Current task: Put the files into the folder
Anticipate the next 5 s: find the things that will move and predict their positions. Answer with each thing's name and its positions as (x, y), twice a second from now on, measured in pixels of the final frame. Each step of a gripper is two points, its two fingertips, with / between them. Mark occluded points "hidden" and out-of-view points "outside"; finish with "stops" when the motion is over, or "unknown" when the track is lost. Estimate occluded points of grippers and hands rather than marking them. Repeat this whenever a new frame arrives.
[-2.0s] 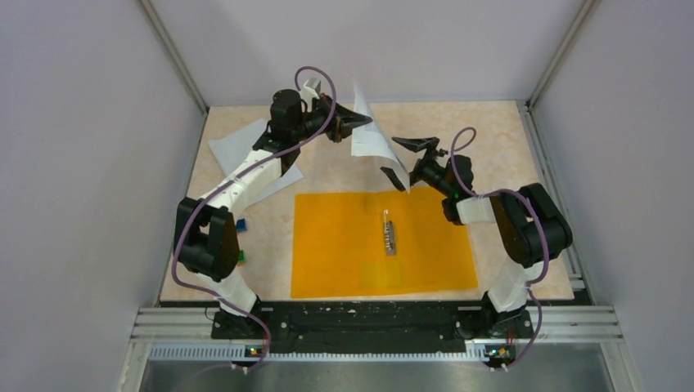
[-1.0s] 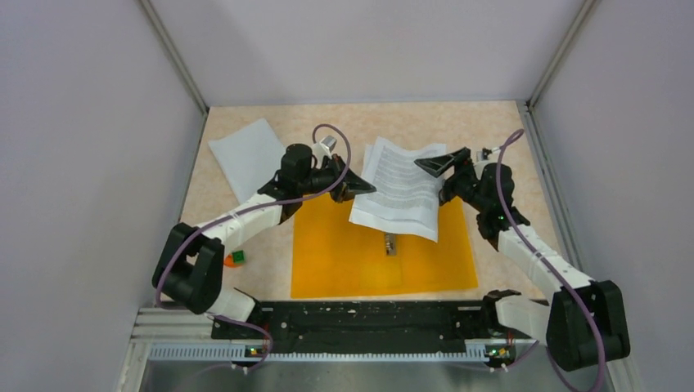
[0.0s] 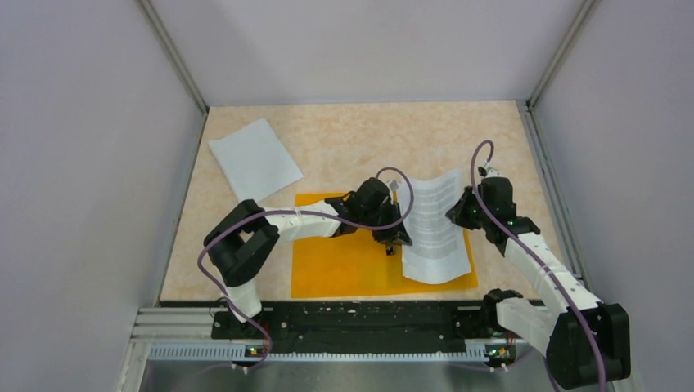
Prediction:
printed paper sheets: (435, 227) (435, 230) (433, 227) (430, 222) (429, 218) (429, 214) (431, 216) (433, 220) (432, 226) (429, 234) (429, 239)
robot's left gripper: (408, 242)/(411, 242) (401, 255)/(403, 255) (400, 257)/(401, 256) (389, 251)/(400, 250) (380, 252)/(392, 251) (362, 250)/(362, 250) stops
robot's right gripper: (448, 213)/(448, 213) (450, 212)/(450, 213) (446, 209)/(446, 209) (445, 205)/(445, 205) (444, 203)/(444, 203) (445, 196)/(445, 196) (455, 197)/(455, 197) (453, 209)/(453, 209) (449, 214)/(450, 214) (445, 223)/(445, 223) (442, 223)/(451, 228)

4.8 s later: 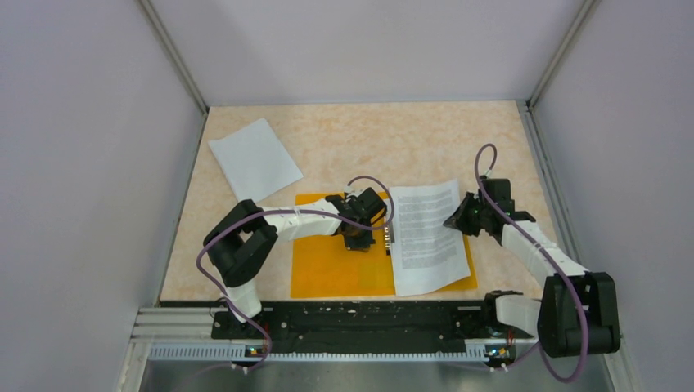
robot's left gripper: (366, 250)/(366, 250) (366, 250)/(366, 250) (366, 249)/(366, 249) (363, 246)/(363, 246) (362, 245)/(362, 245) (363, 244)/(363, 244) (364, 242)/(365, 241) (389, 178)/(399, 176) (410, 178)/(419, 176) (414, 181)/(422, 179) (413, 190)/(418, 188)
robot's right gripper: (445, 223)/(446, 224) (440, 225)/(453, 232) (440, 228)/(464, 239) (443, 210)/(471, 222) (438, 195)/(466, 205) (428, 192)/(456, 200) (435, 194)/(465, 202) (422, 251)/(432, 252) (433, 299)/(435, 299) (425, 303)/(426, 303) (425, 301)/(427, 301)

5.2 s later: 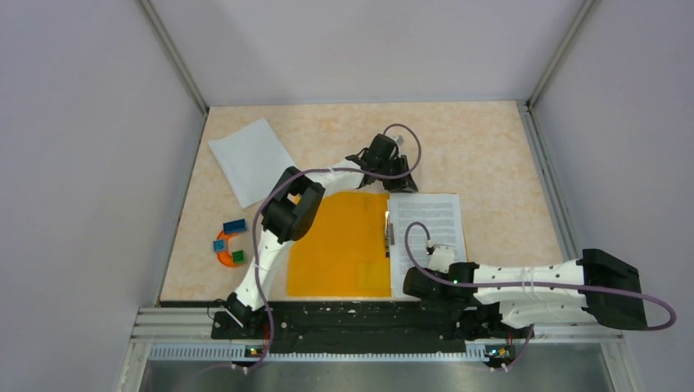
printed paper sheets: (427, 246) (426, 246) (420, 231) stops
orange folder: (378, 245) (377, 245) (372, 230) stops
robot's left gripper: (413, 191)/(417, 190) (412, 192)/(415, 191) (412, 192)/(413, 192) (406, 187)/(407, 187) (401, 175)/(407, 173) (282, 126)/(298, 113) (221, 168)/(236, 149) (221, 184)/(234, 164) (226, 187)/(238, 168) (232, 182)/(241, 166) (238, 174)/(240, 169)
robot's right gripper: (425, 300)/(427, 300) (424, 299)/(426, 299) (412, 274)/(414, 274) (408, 277)/(416, 278) (377, 261)/(404, 258) (329, 179)/(354, 175) (292, 164)/(313, 159) (285, 161)/(304, 158) (280, 162)/(297, 160) (277, 163)/(292, 162) (276, 163)/(291, 162)

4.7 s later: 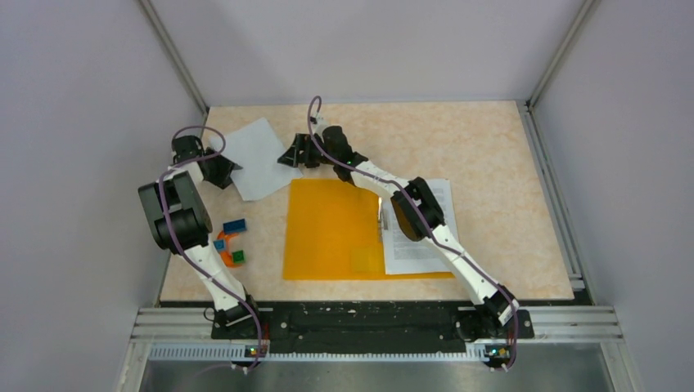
blank white paper sheet: (256, 159) (256, 159) (256, 159) (259, 157) (269, 125) (313, 92) (387, 89) (413, 88) (416, 120) (425, 170) (428, 211)
robot's left gripper: (236, 178)/(241, 168) (239, 171)/(239, 170) (235, 183)/(239, 176) (239, 178)/(239, 178) (261, 135)/(261, 135) (313, 92)/(313, 92) (378, 100)/(378, 100) (382, 108)/(382, 108) (375, 126)/(375, 126) (396, 183)/(396, 183) (403, 227)/(403, 227)
robot's right gripper: (277, 163)/(291, 162) (276, 163)/(291, 162) (276, 164)/(291, 163) (277, 164)/(291, 163) (287, 139)/(303, 138) (357, 92)/(370, 94) (416, 111)/(415, 114) (440, 108)/(429, 108) (438, 116)/(438, 116) (446, 148)/(446, 148) (447, 203)/(448, 203)

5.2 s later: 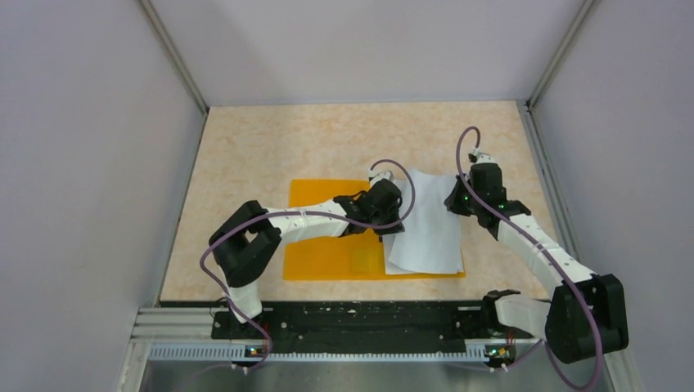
robot's left gripper: (403, 228)/(403, 228) (402, 228)/(402, 228) (401, 228)/(404, 228) (387, 225)/(402, 224) (360, 203)/(372, 200) (360, 215)/(362, 214) (362, 219)/(363, 219) (363, 219)/(364, 219) (367, 221)/(367, 221) stops
robot's right gripper: (446, 201)/(446, 201) (439, 192)/(439, 192) (435, 191)/(435, 191) (431, 190)/(431, 190) (429, 187)/(429, 187) (422, 189)/(422, 189) (419, 194)/(422, 194) (425, 199)/(452, 201) (429, 219)/(455, 224) stops

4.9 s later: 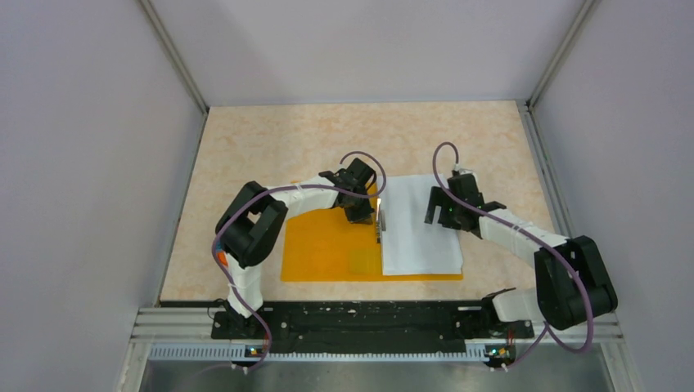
robot's left gripper: (371, 222)/(371, 222) (373, 222)/(373, 222) (373, 222)/(373, 222) (371, 213)/(373, 212) (399, 148)/(406, 146) (408, 164)/(413, 162) (409, 164)/(414, 162) (409, 168)/(413, 167) (409, 176)/(412, 175) stops
robot's right gripper: (427, 217)/(454, 222) (425, 218)/(451, 223) (427, 220)/(454, 226) (435, 218)/(457, 223) (421, 261)/(421, 261) (425, 280)/(425, 280) (422, 275)/(422, 275) (419, 274)/(419, 274) stops

